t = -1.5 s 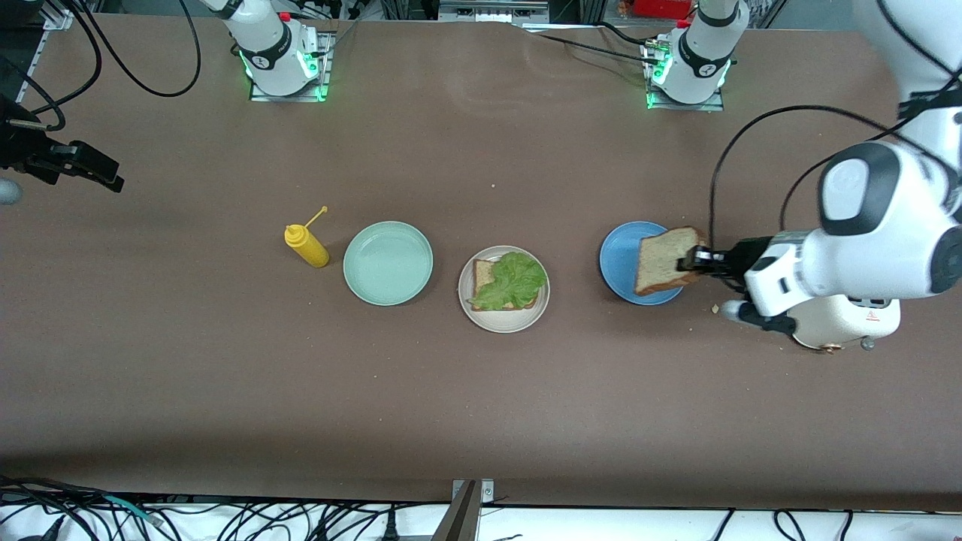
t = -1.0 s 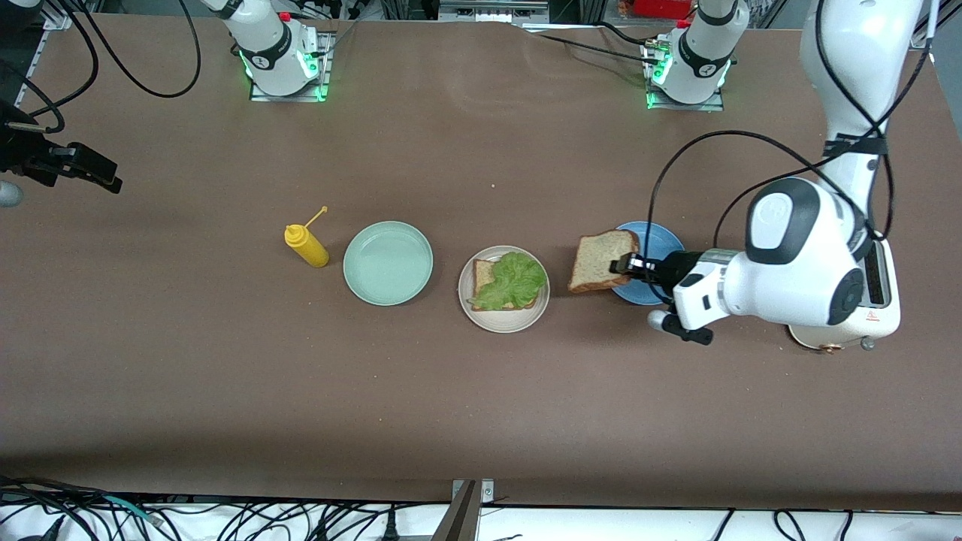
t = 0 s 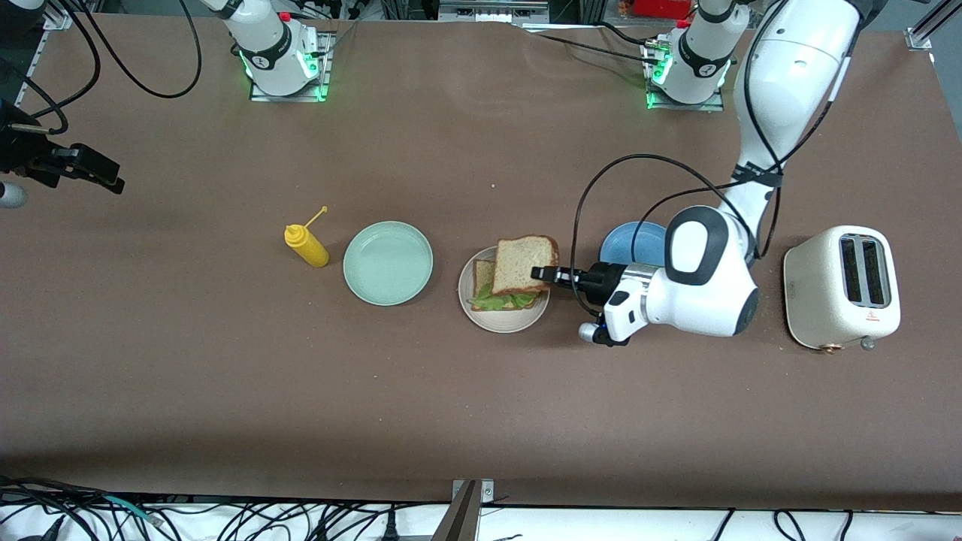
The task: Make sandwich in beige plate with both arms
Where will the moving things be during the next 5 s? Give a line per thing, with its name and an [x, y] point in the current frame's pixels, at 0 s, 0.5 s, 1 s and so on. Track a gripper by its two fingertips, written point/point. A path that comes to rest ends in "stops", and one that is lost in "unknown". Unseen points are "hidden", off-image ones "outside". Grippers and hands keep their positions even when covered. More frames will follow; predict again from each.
bread slice: [525, 264] [508, 277] [507, 280] [507, 284] [507, 288] stops
robot's left gripper: [533, 270]/[535, 271] [517, 281]/[520, 281] [514, 284]/[517, 285] [511, 294]/[520, 294] [507, 299]/[528, 299] [515, 309]/[538, 309] [520, 312]/[543, 312] [558, 338]/[584, 335] [604, 344]/[637, 344] [687, 317]/[729, 318] [741, 279]/[791, 281]

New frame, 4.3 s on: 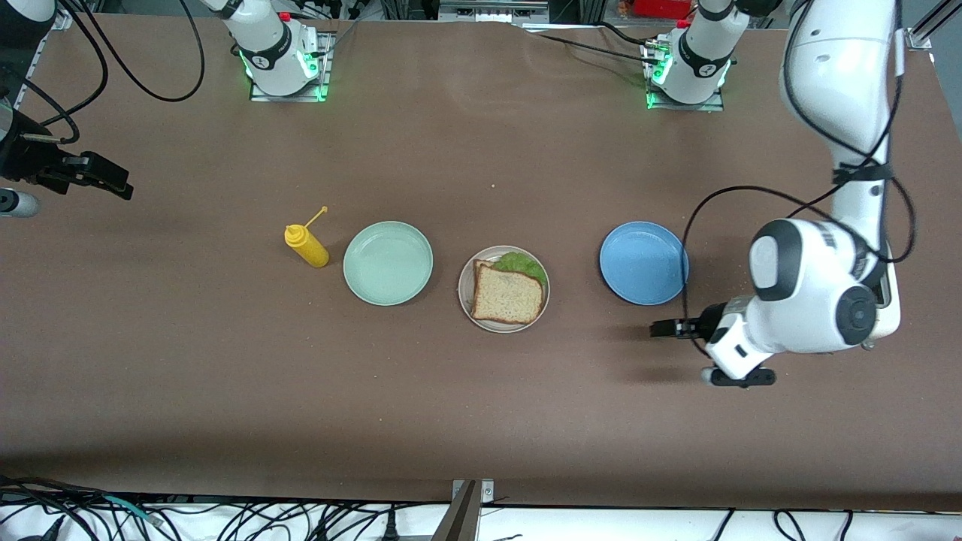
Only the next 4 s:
robot's left gripper: [654, 329]/[693, 330] [723, 293]/[770, 295] [764, 259]/[818, 261] [800, 240]/[857, 240] [825, 221]/[885, 221] [837, 204]/[901, 206] [821, 201]/[882, 202] stops

